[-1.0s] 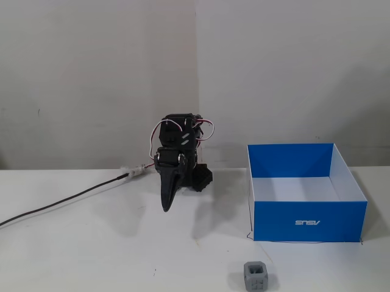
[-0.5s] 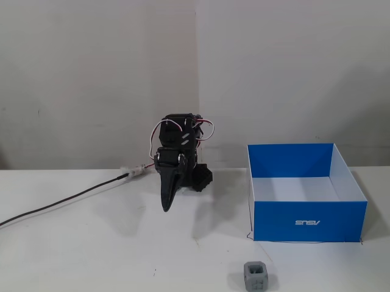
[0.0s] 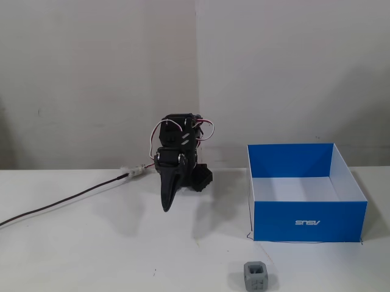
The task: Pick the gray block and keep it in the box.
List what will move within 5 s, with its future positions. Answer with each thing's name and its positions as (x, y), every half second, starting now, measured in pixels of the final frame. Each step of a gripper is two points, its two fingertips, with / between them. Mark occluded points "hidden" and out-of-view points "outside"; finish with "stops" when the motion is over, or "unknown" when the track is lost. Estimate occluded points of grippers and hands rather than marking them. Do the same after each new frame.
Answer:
gray block: (256, 276) (256, 276) (256, 276) (256, 276) (256, 276) (256, 276) (265, 232) (277, 177) (295, 163) (317, 201) (317, 201)
gripper: (167, 211)/(167, 211) (192, 210)/(192, 210) (203, 183)/(203, 183) (207, 213)/(211, 212) (230, 244)/(242, 251) (250, 266)/(266, 281) (248, 272)/(254, 281) (243, 200)/(249, 202) (288, 158)/(298, 152) (278, 163)/(279, 162) (195, 160)/(195, 160)

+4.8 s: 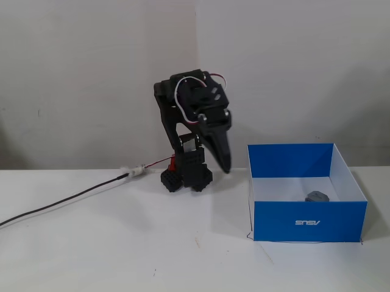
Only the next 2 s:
gripper: (229, 173)/(229, 173) (174, 164)/(174, 163) (167, 202)/(167, 201) (164, 207)/(164, 207) (164, 207)/(164, 207)

